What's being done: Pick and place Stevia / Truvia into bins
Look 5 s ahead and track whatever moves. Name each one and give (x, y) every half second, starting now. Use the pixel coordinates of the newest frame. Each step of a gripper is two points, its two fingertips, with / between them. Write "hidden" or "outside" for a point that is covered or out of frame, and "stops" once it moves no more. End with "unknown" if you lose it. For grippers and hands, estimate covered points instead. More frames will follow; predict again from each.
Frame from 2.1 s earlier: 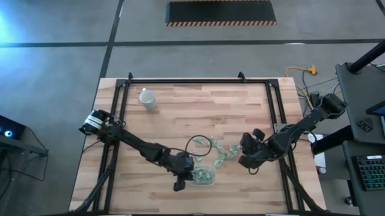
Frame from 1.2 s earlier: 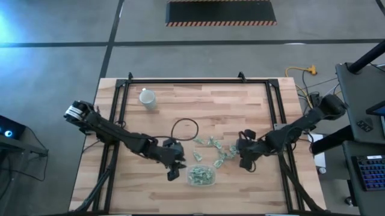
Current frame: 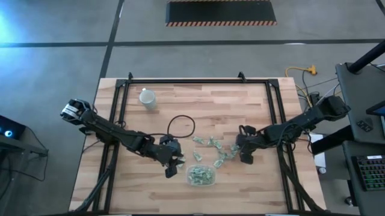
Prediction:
green sweetener packet: (235, 148) (235, 146) (226, 152) (218, 157) (209, 175) (208, 176) stops
green sweetener packet: hidden hidden hidden (180, 154) (180, 154) (180, 154) (180, 154) (180, 154) (180, 154) (180, 155) (191, 161)
robot's left gripper: (183, 156)/(184, 161) (183, 156)/(184, 161) (180, 155)/(181, 160) (177, 155)/(178, 160) (178, 155)/(179, 160) (178, 155)/(179, 160) (175, 154)/(177, 158) (177, 151)/(178, 156) (180, 154)/(181, 158) (181, 156)/(181, 156) (190, 160)/(190, 160)
robot's right gripper: (239, 148)/(239, 145) (239, 147)/(239, 146) (225, 152)/(225, 152) (218, 158)/(218, 158) (210, 178)/(210, 178) (209, 178)/(209, 177) (215, 170)/(215, 165) (222, 158)/(223, 154) (222, 158)/(223, 155) stops

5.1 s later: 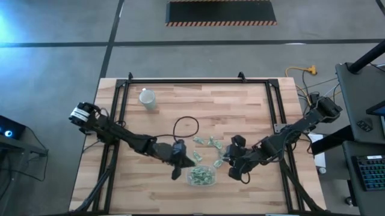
green sweetener packet: (194, 164) (195, 172) stops
green sweetener packet: hidden hidden hidden hidden (178, 161) (178, 161) (179, 161) (186, 164) (197, 170) stops
robot's left gripper: (195, 164)/(195, 164) (194, 173)/(194, 173) (194, 175)/(194, 176) (189, 171)/(188, 176) (177, 159)/(178, 163) (176, 159)/(176, 163) (176, 159)/(176, 163) (180, 163)/(180, 163) (196, 168)/(196, 168) (192, 169)/(192, 169) (193, 172)/(192, 174)

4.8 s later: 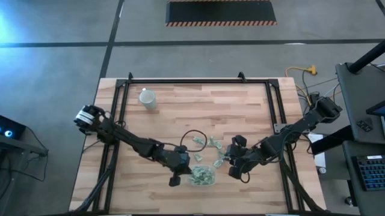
green sweetener packet: hidden (230, 157) (230, 157) (230, 157) (230, 157) (230, 156) (230, 156) (229, 155) (219, 164) (211, 175) (208, 176)
robot's left gripper: (192, 172)/(192, 173) (193, 169)/(192, 175) (191, 169)/(191, 175) (185, 166)/(185, 172) stops
robot's right gripper: (224, 158)/(224, 156) (227, 157)/(228, 154) (234, 156)/(235, 152) (235, 159)/(235, 152) (232, 159)/(233, 152) (232, 157)/(233, 150) (232, 156)/(233, 153) (230, 156)/(230, 156) (217, 164)/(217, 163) (211, 177)/(211, 177) (209, 179)/(209, 178)

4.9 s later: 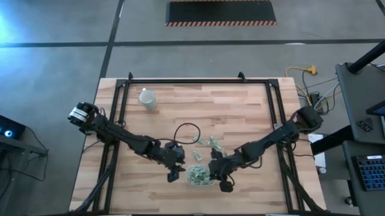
green sweetener packet: (197, 157) (197, 157) (197, 157) (197, 157) (197, 157) (197, 157) hidden hidden (201, 167) (199, 171) (198, 175)
robot's left gripper: (185, 163)/(185, 169) (184, 163)/(185, 169) (189, 148)/(189, 155) (194, 152)/(193, 158) (196, 150)/(195, 156) (198, 153)/(196, 159) (195, 153)/(194, 155) (195, 153)/(195, 153) (199, 156)/(199, 156) (197, 172)/(197, 172) (195, 173)/(195, 175)
robot's right gripper: (209, 179)/(209, 178) (210, 178)/(209, 173) (217, 163)/(217, 158) (227, 159)/(227, 155) (232, 162)/(233, 159) (231, 164)/(232, 161) (231, 164)/(232, 162) (231, 164)/(232, 162) (231, 162)/(231, 160) (229, 157)/(230, 155) (229, 157)/(230, 155)

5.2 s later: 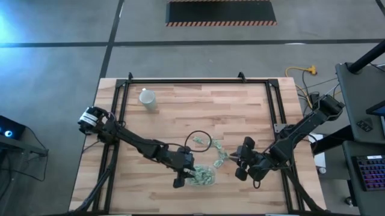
green sweetener packet: (222, 154) (222, 154) (222, 154) (222, 154) (222, 154) (223, 154) (213, 166) (206, 175) stops
robot's left gripper: (195, 171)/(195, 176) (192, 170)/(192, 176) (191, 161)/(191, 167) (188, 147)/(189, 153) (187, 148)/(189, 154) (187, 148)/(188, 154) (186, 148)/(188, 154) (186, 148)/(188, 154) (186, 146)/(187, 153) (192, 138)/(193, 144) (197, 136)/(197, 142)
robot's right gripper: (229, 157)/(230, 155) (230, 153)/(232, 149) (228, 153)/(231, 148) (226, 151)/(229, 147) (225, 155)/(227, 151) (223, 155)/(223, 155) (213, 167)/(213, 167) (207, 179)/(207, 178) (208, 175)/(209, 170) (220, 164)/(220, 159) (223, 165)/(225, 162)

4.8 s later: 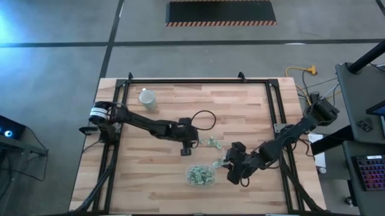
green sweetener packet: (198, 140) (199, 141) (198, 152) (197, 163) (196, 174) stops
green sweetener packet: (222, 160) (222, 160) (222, 160) (222, 160) (222, 160) (222, 160) (221, 160) (218, 160) (212, 168) (208, 173) (207, 174)
robot's left gripper: (195, 135)/(195, 141) (197, 138)/(196, 143) (194, 140)/(194, 140) (192, 165)/(192, 165) (194, 173)/(193, 175) (195, 170)/(194, 176) (194, 166)/(193, 173) (192, 166)/(192, 173) (190, 164)/(190, 171) (189, 164)/(189, 171) (188, 158)/(189, 164)
robot's right gripper: (223, 165)/(224, 161) (224, 165)/(225, 162) (226, 164)/(227, 161) (225, 163)/(226, 158) (225, 160)/(226, 154) (223, 160)/(224, 154) (222, 161)/(223, 156) (222, 159)/(222, 159) (212, 169)/(212, 169) (211, 175)/(211, 171) (219, 167)/(220, 162)

